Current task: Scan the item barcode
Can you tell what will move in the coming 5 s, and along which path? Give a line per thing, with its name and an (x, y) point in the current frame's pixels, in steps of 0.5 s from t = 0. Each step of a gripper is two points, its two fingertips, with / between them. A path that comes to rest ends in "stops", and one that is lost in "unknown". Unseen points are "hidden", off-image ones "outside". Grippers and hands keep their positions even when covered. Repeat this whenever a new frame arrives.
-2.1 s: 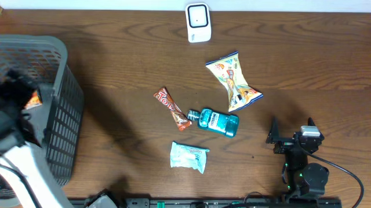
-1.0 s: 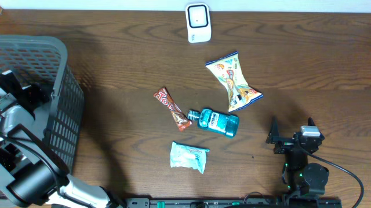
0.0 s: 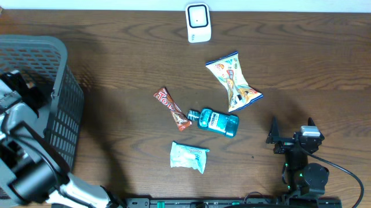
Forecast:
small orange packet: (31, 94) hidden (110, 40) (184, 57) hidden (205, 86) stops
robot's left gripper: (24, 99)/(34, 94) outside (141, 43)/(151, 43) (194, 70)/(203, 68) (193, 82)/(213, 72) (153, 25)/(191, 27) (71, 33)/(119, 37) (69, 81)/(119, 92) (65, 136)/(112, 161) (61, 164)/(109, 195) (38, 168)/(100, 186)
robot's right gripper: (274, 117)/(307, 118) (274, 117)/(307, 118) (274, 117)/(307, 118) (274, 117)/(307, 118) (274, 117)/(307, 118) (274, 117)/(307, 118) (274, 117)/(307, 118) (274, 117)/(307, 118) (272, 117)/(303, 117) (247, 130)/(258, 126) (238, 147)/(243, 136)

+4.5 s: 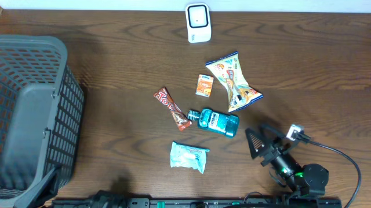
teal mouthwash bottle: (215, 122) (215, 122) (215, 122) (215, 122) (215, 122) (216, 120) (217, 118) (216, 123) (209, 135) (205, 140) (203, 142)
red candy bar: (173, 109) (173, 109) (173, 109) (173, 109) (173, 109) (171, 108) (168, 106) stops
robot's left gripper: (61, 164)/(109, 195) (38, 168)/(100, 186) (7, 163)/(70, 161) (61, 125)/(106, 125) (72, 121)/(113, 122) (72, 121)/(114, 122) (77, 121)/(118, 123) stops
robot's right gripper: (247, 130)/(258, 126) (238, 147)/(243, 136) (250, 131)/(269, 128) (231, 111)/(258, 102) (192, 127)/(212, 109) (190, 123)/(205, 108) (199, 113)/(203, 108) (194, 118)/(198, 114) (182, 131)/(196, 117) (184, 142)/(201, 121) (188, 139)/(204, 121)

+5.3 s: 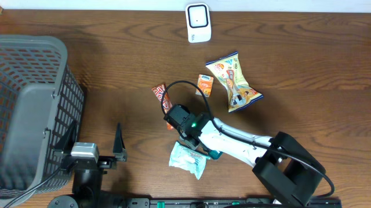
teal mouthwash bottle: (203, 143) (203, 142) (191, 132) (182, 136) (174, 138) (174, 138) (173, 137) (172, 136) (170, 135) (191, 137) (211, 137)
light blue wipes pack: (188, 160) (187, 161) (187, 161) (187, 164) (187, 166) (187, 166) (187, 167) stops
robot's right gripper: (192, 138)/(204, 124) (186, 139)/(197, 128) (182, 126)/(188, 117) (179, 128)/(182, 116) (180, 128)/(190, 115) (168, 124)/(193, 130) (168, 130)/(189, 150) (173, 129)/(186, 153) (170, 129)/(173, 133) (190, 127)/(194, 131) (217, 129)/(222, 134)

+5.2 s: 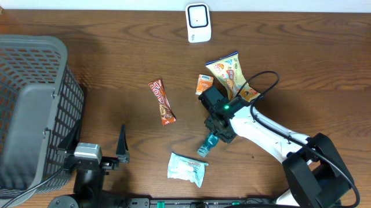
teal mouthwash bottle: (214, 136) (214, 136) (214, 136) (214, 136) (214, 136) (214, 134) (216, 128) (219, 122) (217, 126) (213, 133) (213, 139)
robot's right gripper: (215, 126)/(223, 134) (212, 120)/(226, 131) (209, 116)/(232, 132) (216, 108)/(236, 124) (217, 114)/(232, 126) (223, 117)/(226, 120) (223, 116)/(228, 120) (229, 105)/(235, 109) (226, 106)/(231, 111) (223, 118)/(229, 124) (222, 129)/(226, 136)

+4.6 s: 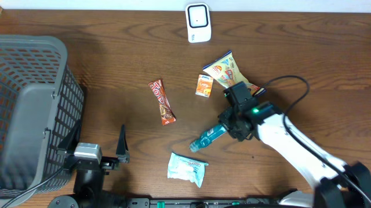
teal mouthwash bottle: (212, 135) (213, 140) (213, 143) (213, 143) (213, 143) (214, 145) (213, 145) (211, 143) (212, 139) (213, 131) (209, 118)
robot's right gripper: (222, 123)/(227, 128) (221, 127)/(227, 137) (219, 120)/(231, 138) (206, 131)/(224, 148) (202, 137)/(219, 152) (205, 142)/(215, 152) (209, 142)/(221, 150) (206, 142)/(223, 149) (205, 146)/(218, 157) (203, 136)/(209, 142) (215, 138)/(215, 138)

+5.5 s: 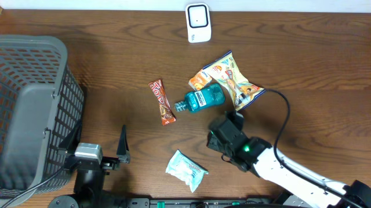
teal mouthwash bottle: (202, 99) (202, 99) (202, 99) (202, 99) (202, 99) (202, 99) (202, 100) (207, 106) (204, 103) (183, 97) (183, 96)
robot's right gripper: (208, 134)/(219, 138) (191, 103)/(215, 87) (189, 116)/(203, 93) (176, 124)/(188, 100) (169, 112)/(172, 85) (180, 117)/(178, 97) (181, 117)/(180, 104) (180, 114)/(180, 108) (178, 107)/(178, 102) (159, 88)/(160, 83) (167, 82)/(169, 76)

